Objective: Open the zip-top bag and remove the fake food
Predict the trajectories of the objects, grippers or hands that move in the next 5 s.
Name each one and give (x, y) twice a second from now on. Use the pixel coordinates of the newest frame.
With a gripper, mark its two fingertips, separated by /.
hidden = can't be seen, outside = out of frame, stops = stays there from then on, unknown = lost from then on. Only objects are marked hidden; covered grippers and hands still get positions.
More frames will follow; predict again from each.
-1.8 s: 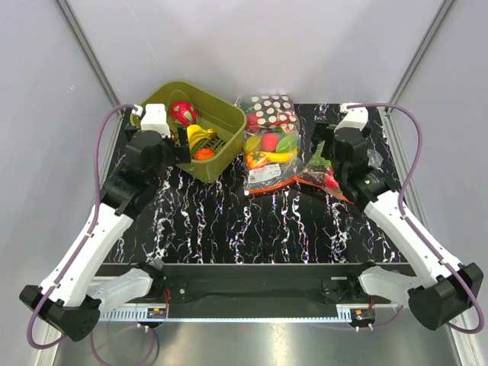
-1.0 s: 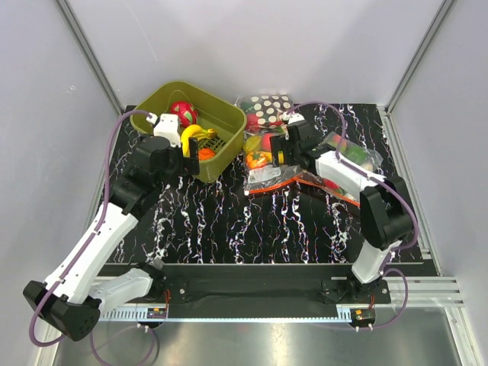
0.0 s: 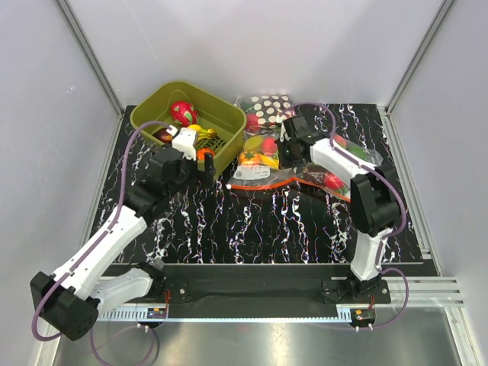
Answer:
clear zip-top bag with orange zipper and white label: (265, 161) (264, 164) (264, 166) (266, 168) (263, 170) (260, 175) (257, 181) (255, 185) (253, 190) (248, 194) (245, 201)
orange fake persimmon: (249, 159) (250, 165) (251, 169) (254, 170) (254, 174) (250, 181) (246, 187) (246, 189) (246, 187) (240, 190) (237, 197)
single yellow fake banana: (269, 162) (272, 169) (274, 173) (276, 173) (268, 178) (260, 187) (257, 193) (257, 196) (260, 198) (257, 201) (254, 209)
red fake peach: (268, 145) (267, 155) (266, 160) (268, 162) hidden hidden hidden hidden hidden hidden hidden
green fake vegetable: hidden (284, 165) (284, 166) (285, 166) hidden hidden hidden hidden hidden hidden (256, 200)
yellow fake starfruit: (254, 143) (248, 153) (246, 159) (247, 161) (245, 174) (240, 187) (238, 193) (238, 198) (236, 202) (228, 206) (225, 215)
robot's left gripper: (188, 163)/(215, 169) (208, 172)/(231, 180) (214, 173)/(235, 182) (232, 185)/(232, 185) (243, 176)/(243, 176) (245, 173)/(245, 173) (244, 173)/(244, 173) (243, 180)/(243, 180) (234, 176)/(243, 181) (222, 163)/(238, 176) (227, 166)/(242, 178)
robot's right gripper: (280, 168)/(280, 168) (274, 158)/(274, 158) (275, 158)/(275, 158) (278, 158)/(278, 158) (278, 157)/(294, 150) (260, 177)/(273, 161) (249, 187)/(257, 169) (249, 181)/(253, 172) (250, 173)/(250, 173) (248, 172)/(248, 172) (245, 178)/(245, 178)

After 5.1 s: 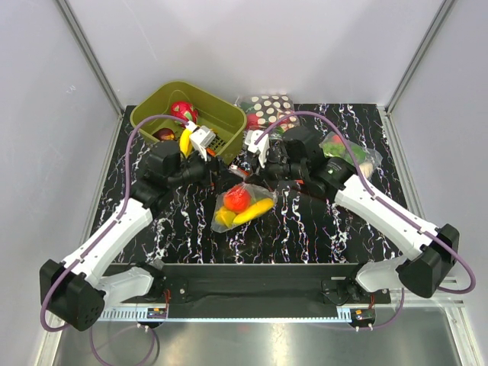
clear zip-top bag with orange zipper and white label: (245, 202) (245, 203) (249, 206) (250, 207) (250, 207) (251, 207) (251, 207) (252, 211) stops
orange fake persimmon: (236, 199) (238, 200) (240, 206) (240, 208) (240, 208) (241, 208) (242, 209) (242, 212) stops
single yellow fake banana: (253, 211) (253, 211) (254, 219) (254, 222) (254, 222) (256, 221) (256, 223) (256, 227) stops
green fake vegetable: (256, 200) (257, 200) (259, 207) (259, 209) (259, 209) (261, 209) (264, 211) (263, 216) stops
robot's left gripper: (228, 166)/(243, 178) (244, 178)/(244, 178) (246, 187)/(246, 187) (246, 189)/(246, 189) (247, 190)/(247, 190) (247, 189)/(247, 190) (245, 185)/(249, 194) (249, 187)/(251, 195) (254, 196)/(254, 196) stops
robot's right gripper: (245, 179)/(245, 179) (247, 185)/(249, 179) (245, 175)/(250, 160) (239, 182)/(242, 168) (236, 184)/(237, 176) (236, 180)/(237, 176) (237, 182)/(238, 180) (238, 182)/(238, 181) (238, 184)/(240, 174) (238, 183)/(239, 180) (241, 184)/(241, 181)

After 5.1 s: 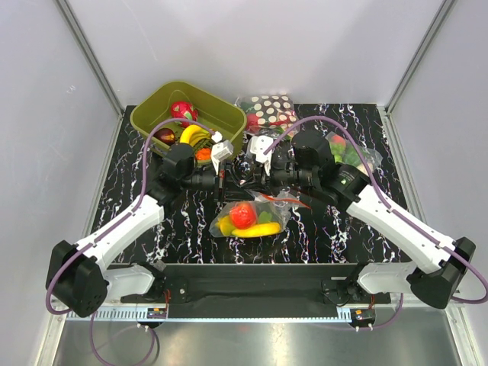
clear zip-top bag with orange zipper and white label: (253, 213) (254, 210) (253, 211) (251, 211) (249, 210) (248, 210) (248, 213) (248, 213) (245, 210) (242, 204) (245, 201)
orange fake persimmon: (242, 215) (243, 215) (241, 214) (238, 213) (236, 211) (237, 210) (245, 211) (249, 212) (248, 210) (246, 206) (250, 207)
single yellow fake banana: (257, 230) (257, 229) (253, 230) (250, 230) (247, 228) (245, 228) (244, 230) (245, 230) (245, 228) (239, 223) (250, 224)
red fake peach: hidden hidden hidden hidden hidden hidden hidden (239, 215) (238, 216) (236, 209) (246, 207)
yellow fake starfruit: (226, 225) (226, 224) (223, 222) (220, 219) (217, 217) (217, 216) (220, 215) (220, 216) (218, 220) (214, 209) (225, 211)
robot's left gripper: (255, 197)/(255, 197) (256, 198)/(256, 212) (258, 196)/(258, 197) (255, 193)/(255, 193) (253, 190)/(253, 190) (250, 184)/(253, 191) (253, 187)/(253, 187) (249, 186)/(249, 186) (244, 180)/(244, 180) (237, 174)/(237, 174) (220, 174)/(220, 174)
robot's right gripper: (241, 184)/(242, 181) (245, 177)/(245, 175) (244, 176)/(245, 174) (246, 178)/(247, 176) (247, 179)/(247, 177) (248, 179)/(249, 177) (249, 181)/(249, 180) (248, 181)/(248, 179) (248, 186)/(249, 184) (249, 186)/(250, 184) (252, 188)/(252, 187)

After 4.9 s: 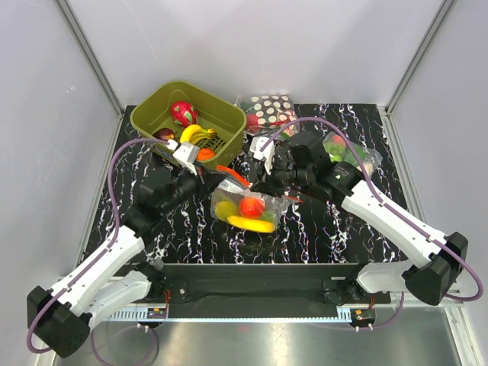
clear zip-top bag with orange zipper and white label: (246, 201) (238, 201) (231, 202) (235, 207) (241, 210) (242, 211) (242, 211) (242, 209) (260, 187) (273, 179) (274, 179)
orange fake persimmon: (252, 207) (240, 207) (223, 207) (220, 211) (222, 215) (223, 216) (223, 216) (222, 214) (245, 188) (263, 177) (268, 179)
single yellow fake banana: (251, 224) (245, 224) (237, 224) (236, 228) (238, 230) (238, 231) (238, 231) (238, 231) (253, 212) (269, 202) (271, 201)
red fake peach: (246, 207) hidden (235, 208) (237, 211) (239, 212) (239, 213) (239, 213) (239, 212) (261, 196) (278, 185) (281, 186)
green fake vegetable: (265, 217) (259, 217) (252, 218) (249, 219) (249, 219) (249, 220) (249, 220) (250, 219) (268, 211) (285, 202) (288, 201)
yellow fake starfruit: (226, 210) (218, 211) (210, 211) (210, 211) (211, 214) (211, 216) (211, 216) (212, 216) hidden hidden hidden
robot's left gripper: (224, 173)/(224, 173) (203, 177)/(203, 177) (188, 179)/(188, 179) (200, 188)/(200, 188) (212, 191)/(212, 191) (214, 192)/(214, 192) (214, 192)/(214, 192) (211, 188)/(219, 194) (214, 177)/(223, 184) (243, 176)/(252, 181) (254, 169)/(264, 172)
robot's right gripper: (251, 187)/(251, 186) (255, 189)/(255, 187) (264, 194)/(265, 192) (265, 201)/(275, 187) (252, 198)/(261, 184) (250, 196)/(257, 181) (247, 197)/(253, 183) (244, 197)/(244, 197) (268, 165)/(268, 165) (275, 159)/(275, 159) (270, 168)/(270, 168)

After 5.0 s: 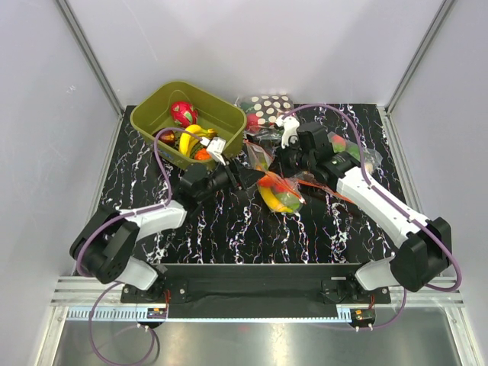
clear zip-top bag with orange zipper and white label: (274, 179) (274, 180) (273, 181) (269, 183) (267, 184) (265, 186) (261, 190) (258, 190) (256, 191) (258, 193) (260, 194)
orange fake persimmon: (268, 179) (266, 179) (264, 174) (259, 177) (258, 179) (254, 183) (244, 188) (244, 190) (244, 190) (248, 184) (253, 178)
single yellow fake banana: (271, 201) (271, 201) (272, 203) (265, 205) (262, 206) (258, 208) (251, 210) stops
red fake peach: (281, 186) (280, 187) (278, 186) (274, 188) (274, 189) (269, 191) (259, 195) (259, 195) (259, 196) (262, 198) (264, 199)
green fake vegetable: (288, 201) (287, 201) (287, 201) (281, 205) (280, 207) (276, 208) (267, 212) (268, 208) (269, 207) (269, 212) (268, 217)
robot's left gripper: (254, 169)/(264, 172) (258, 167)/(265, 168) (254, 176)/(254, 176) (243, 177)/(243, 177) (248, 178)/(248, 178) (249, 176)/(249, 176) (247, 175)/(247, 175) (247, 175)/(247, 175) (244, 180)/(244, 180) (242, 182)/(242, 182) (244, 173)/(244, 173)
robot's right gripper: (270, 168)/(270, 168) (267, 172)/(267, 172) (280, 162)/(280, 162) (294, 154)/(294, 154) (282, 153)/(295, 147) (248, 171)/(255, 164) (246, 181)/(255, 174) (239, 185)/(251, 176) (234, 194)/(250, 183) (235, 197)/(249, 188) (251, 183)/(268, 173)

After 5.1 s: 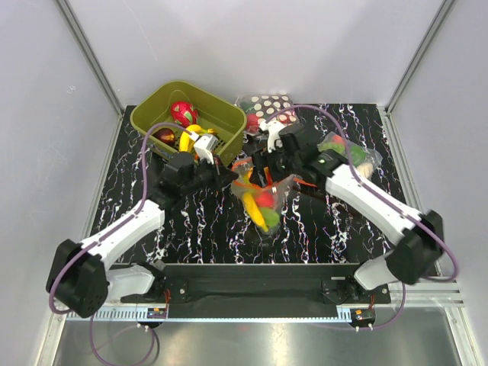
orange fake persimmon: (253, 177) (260, 153) (230, 121) (225, 132) (223, 137) stops
single yellow fake banana: (254, 211) (263, 214) (262, 214) (262, 214) (259, 213) (256, 212) (254, 213) (252, 216) (250, 213) (248, 203) (245, 195)
red fake peach: (265, 200) (284, 204) (283, 204) (283, 204) (280, 204) (275, 203) (274, 202) (274, 203) (273, 201) (270, 199) (267, 195)
green fake vegetable: (268, 217) (281, 220) (281, 220) (281, 220) (278, 220) (274, 219) (272, 218) (270, 218) (270, 218) (269, 216) (271, 212)
yellow fake starfruit: hidden (276, 189) (275, 188) (274, 188) (269, 187) (265, 188) hidden hidden hidden hidden hidden
robot's left gripper: (238, 174)/(238, 174) (229, 185)/(229, 185) (229, 184)/(229, 184) (230, 186)/(230, 186) (230, 182)/(230, 182) (232, 179)/(232, 179) (236, 179)/(236, 179) (237, 182)/(237, 182) (236, 190)/(236, 190) stops
robot's right gripper: (253, 179)/(269, 169) (257, 160)/(274, 151) (225, 124)/(241, 116) (218, 128)/(236, 119) (249, 136)/(268, 122) (244, 176)/(255, 169) (248, 193)/(259, 188) (246, 208)/(257, 202) (241, 216)/(250, 212) (242, 204)/(249, 200) (241, 191)/(249, 188)

